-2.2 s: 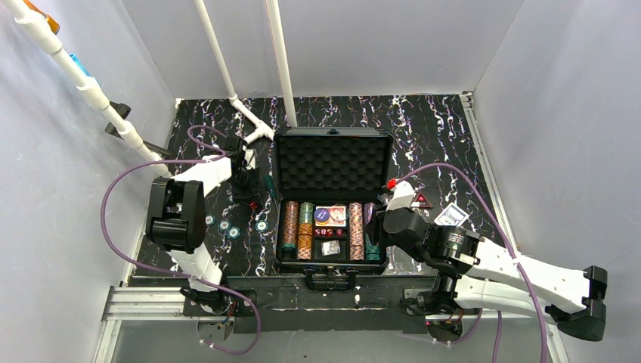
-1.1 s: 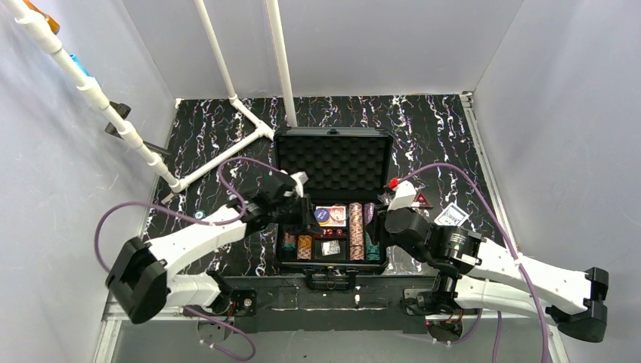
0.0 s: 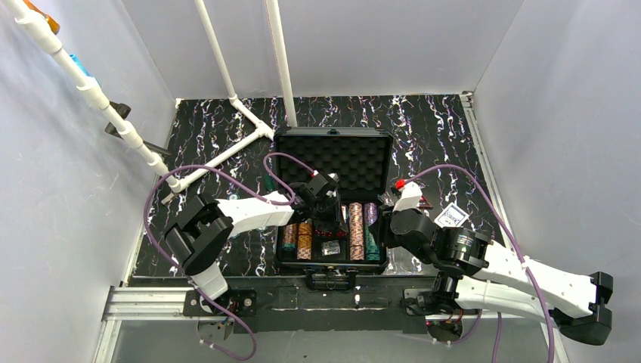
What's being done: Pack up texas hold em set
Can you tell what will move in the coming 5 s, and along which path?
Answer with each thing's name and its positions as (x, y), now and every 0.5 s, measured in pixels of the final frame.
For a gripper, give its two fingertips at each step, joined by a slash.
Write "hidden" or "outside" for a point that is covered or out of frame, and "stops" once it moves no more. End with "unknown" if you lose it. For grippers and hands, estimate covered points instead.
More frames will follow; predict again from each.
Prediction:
left gripper: (338, 234)/(345, 232) (339, 233)/(346, 231) (338, 232)/(345, 230) (337, 232)/(344, 230) (336, 234)/(344, 232) (335, 231)/(345, 230) (297, 209)/(298, 175) (277, 199)/(276, 165) (276, 187)/(275, 154) (275, 174)/(274, 143) (275, 175)/(274, 143)
right gripper: (374, 241)/(382, 210) (375, 241)/(383, 210) (375, 241)/(383, 210) (375, 241)/(383, 210) (375, 241)/(383, 210) (375, 241)/(383, 210) (355, 242)/(353, 214) (337, 238)/(344, 233) (339, 232)/(347, 228) (340, 227)/(350, 224) (409, 204)/(427, 219)

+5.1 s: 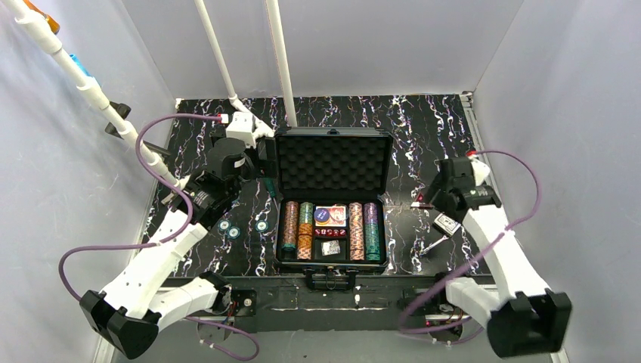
blue and white card deck: (450, 221) (451, 219) (450, 217) (429, 209) (372, 213) (335, 242) (333, 241) (333, 244) stops
right gripper: (423, 200)/(443, 219) (442, 205)/(466, 225) (442, 204)/(465, 223) (424, 194)/(439, 218) (372, 196)/(370, 228) (334, 228)/(331, 254) stops

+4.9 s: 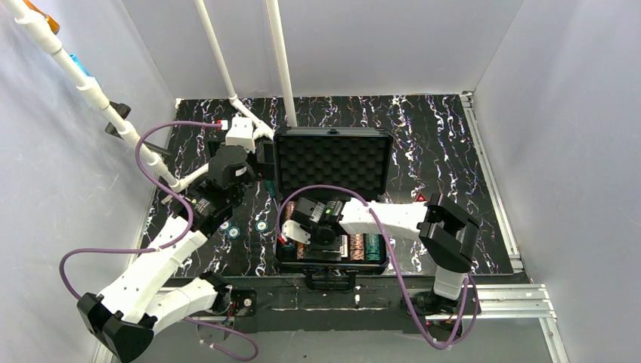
right gripper: (332, 234)/(330, 258) (333, 228)/(325, 253) (335, 228)/(327, 237) (333, 235)/(327, 243) (332, 237)/(325, 245) (356, 200)/(369, 226) (415, 194)/(434, 213) (410, 185)/(433, 210) (414, 193)/(431, 214) stops

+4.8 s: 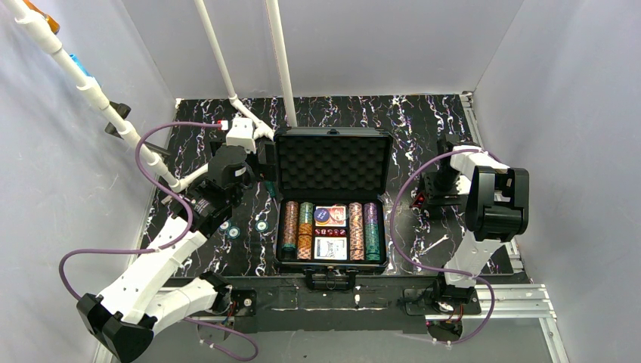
red and black triangular button: (420, 201) (422, 205) (418, 208) (414, 210) hidden hidden (337, 248) stops
left gripper: (273, 176)/(272, 144) (273, 177)/(272, 144) (272, 178)/(271, 144) (274, 178)/(273, 144) (275, 178)/(274, 144) (275, 178)/(274, 144) (275, 178)/(274, 144) (279, 178)/(278, 145) (275, 192)/(274, 159) (239, 220)/(250, 187) (205, 234)/(229, 205)
right gripper: (418, 193)/(427, 209) (418, 196)/(429, 212) (411, 199)/(425, 216) (405, 202)/(420, 218) (364, 211)/(371, 233) (333, 231)/(347, 242) (323, 247)/(347, 244) (320, 248)/(351, 243) (317, 243)/(345, 235) (332, 239)/(354, 230) (348, 235)/(366, 226)

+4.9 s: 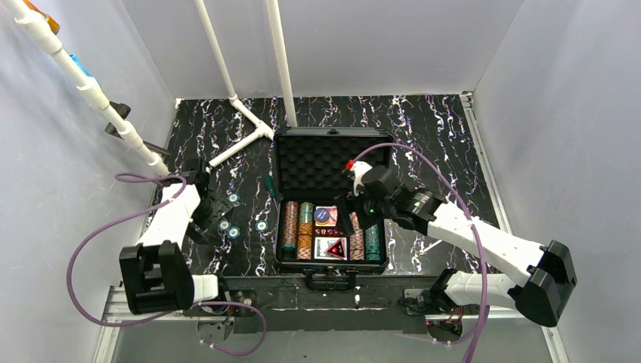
teal poker chip: hidden (199, 215) (199, 215) (201, 214) (201, 214) (205, 216) (208, 221) (209, 221) (210, 220) (213, 217) (216, 220)
left gripper: (207, 242)/(229, 210) (198, 222)/(225, 198) (189, 216)/(213, 196) (192, 217)/(209, 200) (194, 218)/(208, 204) (199, 221)/(212, 208) (202, 227)/(215, 211) (203, 227)/(217, 210) (203, 226)/(217, 209) (206, 223)/(220, 208) (209, 226)/(223, 212)
right gripper: (347, 236)/(365, 228) (352, 236)/(370, 226) (358, 240)/(377, 230) (358, 238)/(377, 229) stops

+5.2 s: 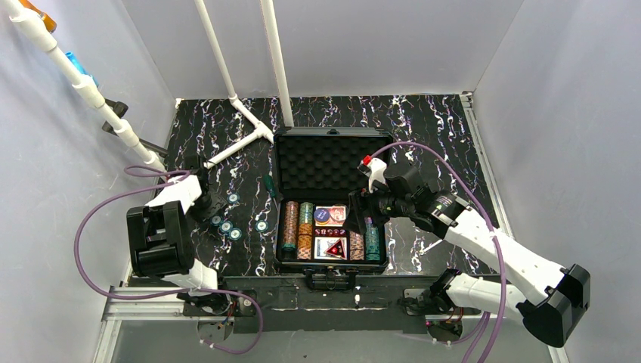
left gripper: (209, 226)/(223, 212) (211, 233)/(224, 212) (217, 233)/(234, 217) (219, 233)/(234, 218) (220, 231)/(234, 217) (216, 221)/(229, 208) (210, 222)/(224, 209) (206, 223)/(221, 209) (203, 217)/(223, 199) (218, 208)/(237, 190) (224, 206)/(242, 190)

